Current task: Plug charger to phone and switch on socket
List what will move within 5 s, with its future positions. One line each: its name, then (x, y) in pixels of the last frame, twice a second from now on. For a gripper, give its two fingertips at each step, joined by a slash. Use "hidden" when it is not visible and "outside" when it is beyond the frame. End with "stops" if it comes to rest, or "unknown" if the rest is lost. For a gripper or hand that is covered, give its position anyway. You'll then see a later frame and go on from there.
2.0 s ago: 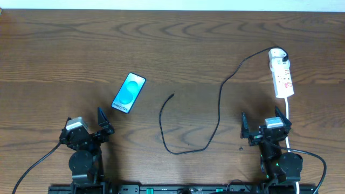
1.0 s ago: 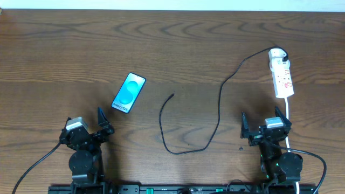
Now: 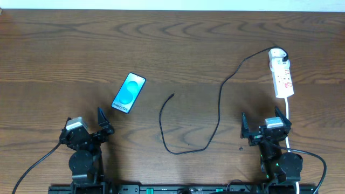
robot's left gripper: (70, 118)/(99, 109) (70, 118)/(99, 109) (70, 118)/(99, 109) (68, 119)/(97, 109) (68, 118)/(97, 109) (81, 110)/(110, 106) (83, 86)/(114, 84) (91, 76)/(120, 77) (103, 73)/(129, 75) (107, 77)/(131, 82) (118, 85)/(140, 92)
robot's right gripper: (243, 113)/(273, 108) (243, 113)/(273, 108) (243, 113)/(273, 108) (243, 113)/(273, 108) (243, 113)/(273, 108) (241, 115)/(270, 108) (246, 106)/(277, 97) (240, 95)/(268, 84) (231, 93)/(255, 83) stops

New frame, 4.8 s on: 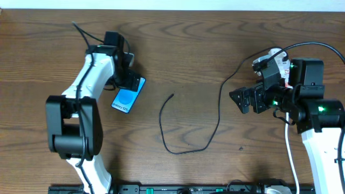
robot's left gripper: (113, 83)/(136, 88) (118, 84)/(141, 91) (119, 86)/(141, 92) (119, 90)/(141, 96) (121, 90)/(139, 95) (121, 90)/(139, 93) (121, 91)/(138, 91) (121, 92)/(138, 90) (119, 90)/(137, 86) (121, 92)/(139, 86) (123, 92)/(137, 81)
robot's right gripper: (231, 94)/(255, 84) (230, 95)/(254, 85) (230, 95)/(254, 85) (230, 95)/(254, 85) (230, 95)/(254, 85) (230, 95)/(254, 85) (230, 95)/(254, 85) (230, 95)/(254, 85) (230, 92)/(254, 85) (229, 85)/(252, 85) (228, 85)/(251, 86)

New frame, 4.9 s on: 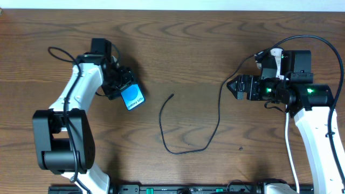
blue-screen Galaxy S25+ phone: (128, 91) (136, 85) (144, 80) (149, 76) (147, 77) (141, 79) (141, 82) (145, 81) (145, 81) (146, 81) (161, 77)
robot's left gripper: (122, 92)/(137, 82) (136, 89)/(144, 73) (145, 87)/(148, 67) (150, 85)/(150, 64) (150, 85)/(150, 64) (141, 89)/(143, 70) (142, 91)/(145, 72) (146, 91)/(150, 72) stops
robot's right gripper: (228, 85)/(251, 86) (228, 85)/(251, 86) (228, 85)/(251, 86) (228, 85)/(251, 86) (228, 85)/(251, 86) (228, 81)/(251, 83) (199, 75)/(220, 74) (165, 76)/(184, 75) (147, 82)/(162, 82) (148, 82)/(152, 82) (156, 79)/(156, 79)

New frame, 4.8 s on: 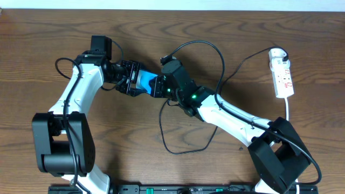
blue-screen Galaxy S25+ phone: (152, 82) (174, 69) (172, 47) (168, 51) (164, 54) (158, 50) (140, 45) (110, 43) (107, 44) stops
robot's left gripper: (146, 89)/(151, 72) (146, 81)/(153, 62) (155, 61)/(158, 46) (161, 54)/(163, 40) (163, 51)/(164, 43) (163, 48)/(163, 46) (144, 40)/(144, 40) (109, 38)/(109, 38) stops
robot's right gripper: (151, 82)/(151, 82) (176, 68)/(176, 68) (173, 46)/(173, 47) (163, 48)/(163, 48) (163, 53)/(163, 53) (164, 52)/(165, 57) (174, 47)/(189, 61) (178, 73)/(189, 78) (169, 93)/(177, 98) (165, 100)/(172, 103) (164, 100)/(166, 101)

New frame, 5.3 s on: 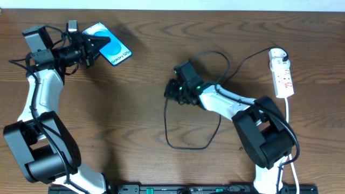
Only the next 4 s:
blue-screen Galaxy S25+ phone: (107, 44) (108, 44) (118, 44) (125, 44) (125, 44) (125, 43) (125, 43) (127, 43) (128, 43)
black charger cable: (220, 103) (220, 99) (216, 99) (210, 99) (207, 97) stops
robot's left gripper: (110, 40)/(110, 39) (112, 40)/(111, 39) (129, 40)/(129, 39) (129, 40)/(129, 39) (129, 40)/(129, 39) (129, 39)/(129, 39) (129, 39)/(128, 38) (133, 39)/(133, 38) (133, 39)/(133, 38)
robot's right gripper: (166, 91)/(166, 91) (166, 75)/(166, 75) (155, 86)/(155, 86) (141, 86)/(141, 86) (141, 83)/(141, 83) (140, 81)/(140, 81) stops

